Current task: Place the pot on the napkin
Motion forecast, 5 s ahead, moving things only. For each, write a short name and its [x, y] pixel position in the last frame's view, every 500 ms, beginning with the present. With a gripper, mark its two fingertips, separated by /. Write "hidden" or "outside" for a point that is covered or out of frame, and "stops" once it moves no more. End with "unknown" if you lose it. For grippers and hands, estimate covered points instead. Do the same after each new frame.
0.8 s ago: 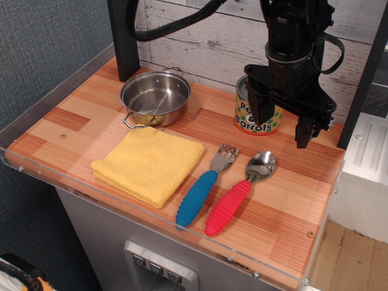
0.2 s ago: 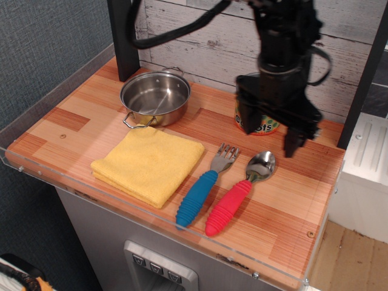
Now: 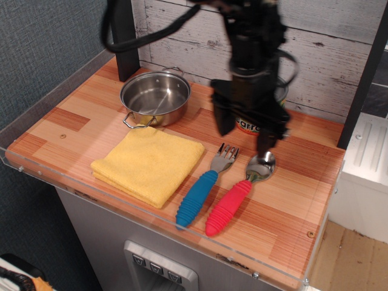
small steel pot: [155, 99] [155, 99] [155, 99] [155, 99] [155, 99] [143, 97] [132, 98] [134, 98] [141, 116] [142, 131] [148, 143]
black robot gripper: [224, 135]/[261, 156] [190, 116]/[225, 136] [167, 106]/[199, 124] [160, 108]/[191, 123] [159, 111]/[183, 121] [158, 109]/[171, 116] [155, 107]/[161, 112] [160, 110]/[166, 115] [168, 132]/[175, 137] [169, 152]/[177, 158] [171, 166]/[178, 172]

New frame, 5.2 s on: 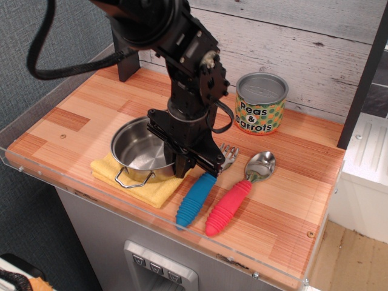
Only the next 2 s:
black robot gripper: [172, 172]/[179, 178] [175, 174]/[189, 182] [166, 154]/[200, 170] [163, 124]/[204, 141] [163, 102]/[207, 116]

